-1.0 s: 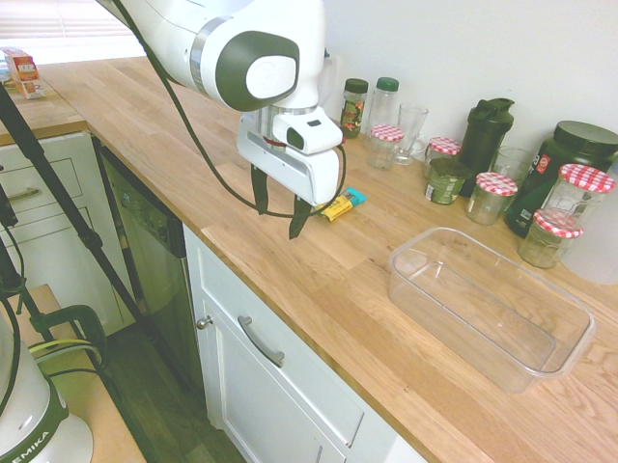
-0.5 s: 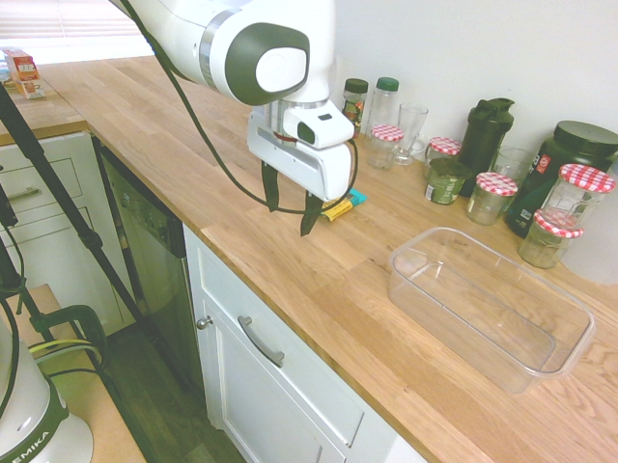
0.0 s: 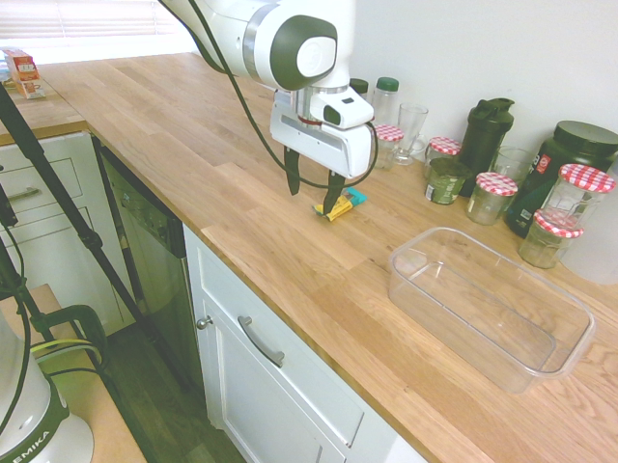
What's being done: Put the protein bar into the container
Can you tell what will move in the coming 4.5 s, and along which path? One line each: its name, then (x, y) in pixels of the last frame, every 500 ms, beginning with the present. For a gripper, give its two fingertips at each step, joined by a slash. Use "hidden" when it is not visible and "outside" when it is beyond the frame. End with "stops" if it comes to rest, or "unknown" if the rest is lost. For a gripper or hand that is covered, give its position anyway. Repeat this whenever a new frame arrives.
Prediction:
yellow and teal protein bar: (340, 205) (340, 205) (340, 205) (340, 205) (342, 205) (354, 200) (398, 192) (432, 226) (435, 261) (432, 287)
gripper: (328, 210)/(298, 192) (341, 209)/(312, 192) (342, 217)/(314, 201) (341, 220)/(315, 204) (339, 219)/(322, 208) (343, 213)/(333, 207) (389, 200)/(378, 191) (422, 246)/(410, 234) (428, 274)/(417, 261) (441, 274)/(428, 259)

